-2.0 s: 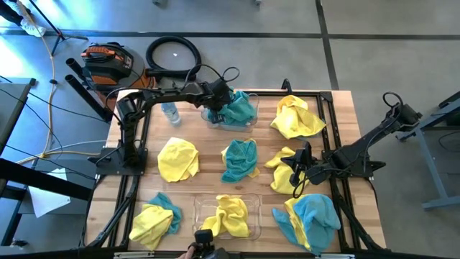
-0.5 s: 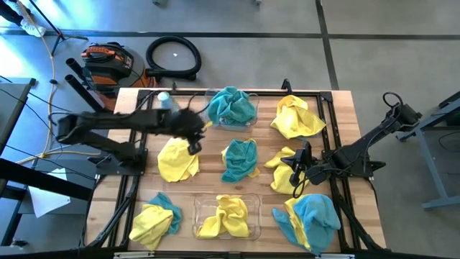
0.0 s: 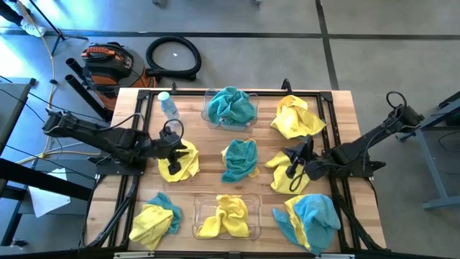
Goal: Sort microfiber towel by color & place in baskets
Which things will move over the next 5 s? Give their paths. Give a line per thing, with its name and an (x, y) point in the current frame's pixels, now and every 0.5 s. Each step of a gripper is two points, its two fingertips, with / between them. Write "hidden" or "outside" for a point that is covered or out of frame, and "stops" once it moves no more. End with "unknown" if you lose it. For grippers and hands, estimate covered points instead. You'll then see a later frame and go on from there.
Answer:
yellow microfiber towel: (296, 118) (296, 118) (296, 118) (296, 118) (294, 120) (286, 126) (265, 147) (245, 186) (230, 224) (213, 223) (214, 222)
robot's right gripper: (280, 148)/(280, 148) (289, 116)/(292, 114) (292, 119)/(300, 117) (287, 126)/(295, 125) (295, 125)/(296, 125) (293, 118)/(293, 118) (271, 137)/(271, 137) (251, 177)/(251, 177) (236, 219)/(236, 219) (222, 216)/(222, 216) (218, 204)/(218, 204)

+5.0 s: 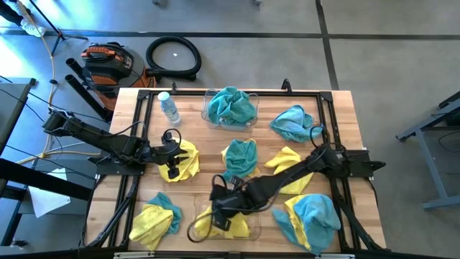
robot's right gripper: (219, 204)/(219, 204) (211, 207)/(211, 207) (210, 209)/(210, 209) (208, 210)/(210, 205) (219, 216)/(221, 209) (219, 214)/(220, 213) (217, 209)/(217, 208) (216, 211)/(216, 210) (214, 214)/(214, 213) (216, 210)/(218, 203) (232, 205)/(235, 198)

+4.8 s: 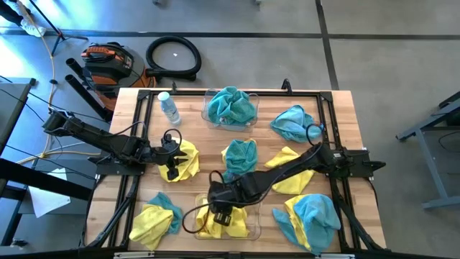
light blue microfiber towel: (318, 219) (318, 219) (318, 219) (318, 219) (312, 212) (305, 204) (270, 152) (237, 108) (230, 103) (230, 107) (229, 110)
robot's right gripper: (219, 205)/(222, 198) (258, 205)/(261, 199) (293, 197)/(298, 194) (310, 220)/(315, 218) (313, 215)/(313, 215) (300, 188)/(300, 188) (278, 138)/(278, 138) (243, 87)/(243, 87) (237, 88)/(237, 88) (235, 111)/(235, 111) (233, 119)/(233, 119)

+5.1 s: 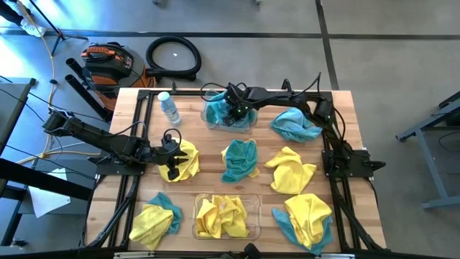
robot's left gripper: (187, 156)/(188, 159) (187, 156)/(188, 159) (187, 155)/(188, 159) (187, 155)/(188, 159) (187, 155)/(188, 159) (187, 155)/(188, 159) (187, 155)/(188, 159) (187, 159)/(188, 163) (178, 171)/(179, 175) (160, 198)/(161, 202) (152, 222)/(154, 225)
robot's right gripper: (233, 119)/(233, 119) (232, 112)/(235, 110) (232, 99)/(236, 96) (231, 114)/(232, 114) (230, 113)/(231, 112) (233, 111)/(237, 108) (257, 134)/(261, 131) (274, 156)/(277, 153) (279, 160)/(282, 156) stops

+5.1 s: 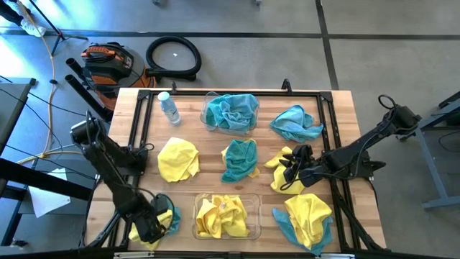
yellow microfiber towel: (151, 226) (149, 228) (157, 222) (178, 206) (216, 207) (239, 210) (243, 214) stops
robot's left gripper: (152, 222)/(154, 225) (153, 223)/(154, 224) (155, 210)/(155, 210) (179, 201)/(179, 201) (212, 202)/(212, 202) (238, 206)/(238, 206) (242, 210)/(242, 210) (243, 212)/(243, 214) (244, 204)/(243, 210) (222, 182)/(222, 187) (189, 164)/(190, 168)

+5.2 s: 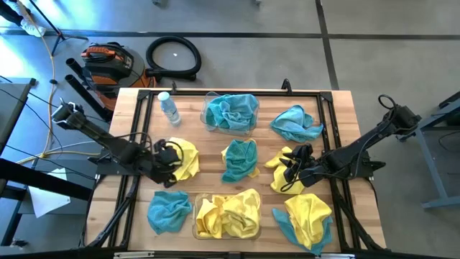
teal microfiber towel: (239, 160) (239, 160) (239, 160) (239, 160) (239, 159) (237, 154) (228, 128) (221, 103) (224, 108) (226, 113) (226, 114)
robot's right gripper: (279, 159)/(282, 155) (271, 156)/(274, 152) (246, 148)/(249, 142) (236, 155)/(238, 150) (236, 162)/(238, 157) (236, 150)/(236, 150) (231, 110)/(231, 110) (234, 81)/(234, 81) (220, 98)/(220, 98) (215, 108)/(215, 108) (215, 117)/(215, 116)

